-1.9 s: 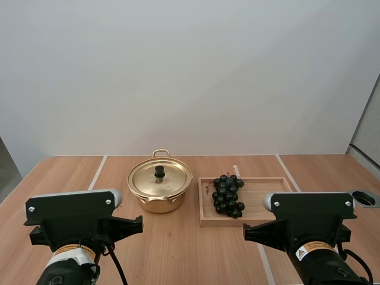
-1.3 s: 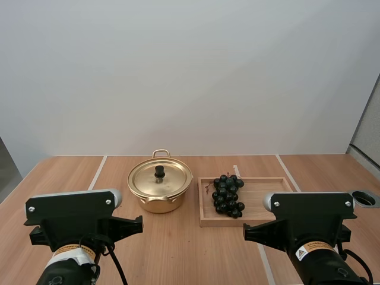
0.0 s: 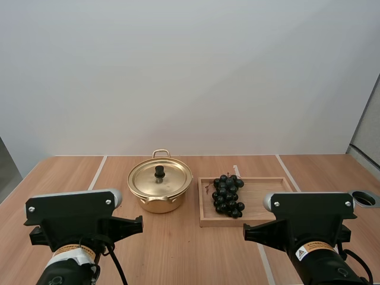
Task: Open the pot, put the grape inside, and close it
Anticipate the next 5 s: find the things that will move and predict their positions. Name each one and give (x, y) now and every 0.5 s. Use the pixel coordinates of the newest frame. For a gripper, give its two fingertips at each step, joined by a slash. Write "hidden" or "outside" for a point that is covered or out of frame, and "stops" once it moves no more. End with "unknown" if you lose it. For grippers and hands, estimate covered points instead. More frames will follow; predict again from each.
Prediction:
robot's left gripper: (103, 203)/(103, 203) (103, 203)/(103, 203) (103, 203)/(103, 203) (103, 203)/(103, 203) (103, 203)/(103, 203) (103, 203)/(103, 203) (103, 203)/(103, 203) (101, 182)/(101, 182) (64, 87)/(64, 87) (53, 44)/(53, 44) (96, 71)/(96, 71)
robot's right gripper: (280, 209)/(280, 209) (280, 209)/(280, 209) (280, 209)/(280, 209) (280, 209)/(280, 209) (280, 209)/(280, 209) (280, 209)/(280, 209) (280, 209)/(280, 209) (292, 168)/(292, 168) (316, 109)/(317, 109) (328, 45)/(328, 45) (289, 55)/(289, 55)

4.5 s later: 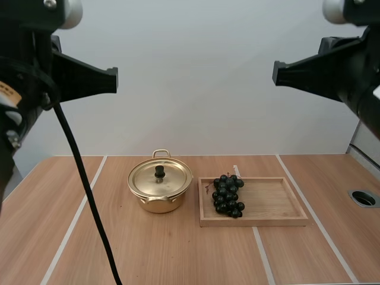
gold pot lid with black knob: (160, 176) (160, 176) (160, 176) (160, 176) (160, 176) (160, 176) (160, 176) (160, 176) (160, 176) (159, 176) (159, 167)
robot's left gripper: (53, 44)/(53, 44) (96, 71)/(96, 71) (101, 75)/(101, 75) (122, 108)/(122, 108) (141, 135)/(146, 137) (161, 130)/(180, 144) (155, 148)/(173, 162) (155, 159)/(174, 171) (151, 164)/(171, 175) (157, 168)/(164, 172) (156, 156)/(164, 160)
robot's right gripper: (328, 45)/(328, 45) (289, 55)/(289, 55) (278, 75)/(278, 75) (249, 80)/(249, 80) (250, 100)/(250, 100) (244, 120)/(271, 114) (250, 124)/(277, 117) (250, 124)/(277, 117) (250, 124)/(277, 117) (250, 124)/(277, 117) (247, 126)/(273, 120)

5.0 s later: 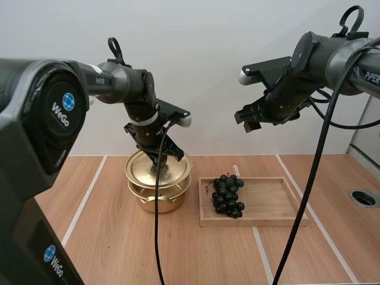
gold pot lid with black knob: (159, 167) (155, 110) (147, 65) (145, 46) (150, 46) (150, 46) (148, 40) (147, 34) (134, 1) (124, 0) (118, 0)
bunch of dark grapes: (227, 195) (227, 195) (227, 195) (227, 195) (228, 195) (226, 194) (222, 179) (218, 164) (199, 146) (169, 148) (157, 165)
robot's left gripper: (156, 156)/(164, 160) (151, 96)/(160, 101) (140, 52)/(151, 59) (136, 34)/(149, 41) (140, 34)/(153, 41) (140, 34)/(153, 41) (140, 34)/(153, 41) (136, 18)/(151, 25) outside outside outside
robot's right gripper: (247, 126)/(273, 120) (242, 140)/(268, 135) (224, 159)/(247, 158) (220, 174)/(242, 174) (217, 184)/(239, 185) (212, 189)/(228, 189) (212, 185)/(227, 185) (213, 155)/(224, 155) (199, 131)/(210, 131) (158, 139)/(169, 136) (153, 159)/(162, 156)

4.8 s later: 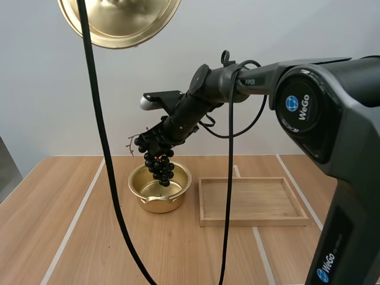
gold pot lid with black knob: (119, 0) (116, 0) (116, 0) (116, 0) (116, 0) (116, 0) (116, 0) (116, 0) (117, 0) (122, 19) (136, 66)
bunch of dark grapes: (156, 158) (159, 175) (163, 179) (163, 182) (162, 183) (160, 183) stops
robot's left gripper: outside outside outside outside outside outside outside outside outside outside (136, 40)/(149, 45)
robot's right gripper: (152, 151)/(162, 148) (154, 169)/(164, 166) (161, 177)/(170, 173) (161, 181)/(170, 178) (158, 184)/(168, 181) (152, 186)/(171, 181) (152, 176)/(171, 170) (147, 147)/(168, 141) (179, 111)/(201, 106) (236, 76)/(264, 73) (261, 58)/(263, 58)

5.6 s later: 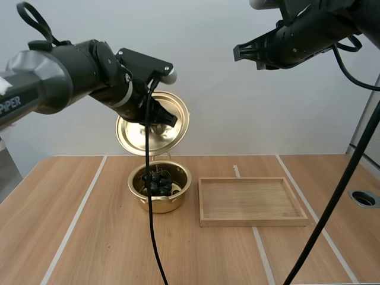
gold pot lid with black knob: (153, 123) (156, 149) (158, 162) (159, 167) (161, 171) (161, 174) (159, 176) stops
robot's left gripper: (147, 114)/(157, 118) (152, 144)/(161, 147) (154, 160)/(162, 163) (156, 162)/(164, 166) (157, 164)/(165, 168) (157, 166)/(165, 170) (155, 167)/(163, 171) (148, 161)/(170, 170) (150, 128)/(172, 137) (142, 57)/(153, 62) (127, 0)/(127, 0)
robot's right gripper: (261, 61)/(261, 61) (261, 62)/(261, 62) (261, 62)/(261, 62) (261, 62)/(261, 62) (260, 64)/(260, 64) (258, 66)/(258, 66) (258, 66)/(258, 66) (258, 66)/(258, 66) (258, 66)/(258, 66) (258, 66)/(258, 66) (253, 66)/(253, 66)

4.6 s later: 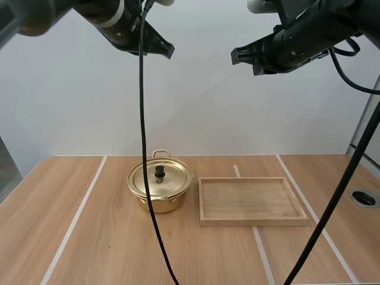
robot's left gripper: (143, 48)/(146, 49) outside outside (88, 108)/(88, 108) (112, 170)/(112, 170) (120, 193)/(120, 193) (120, 193)/(120, 193) (120, 193)/(120, 193) (113, 193)/(113, 193) (100, 182)/(100, 182) (101, 199)/(101, 199)
robot's right gripper: (258, 67)/(258, 67) (250, 67)/(250, 67) (256, 70)/(256, 70) (266, 125)/(266, 125) (264, 160)/(264, 160) (266, 179)/(266, 179) (267, 186)/(267, 186) (271, 185)/(271, 185) (262, 184)/(262, 184) (263, 200)/(263, 200) (269, 208)/(269, 208)

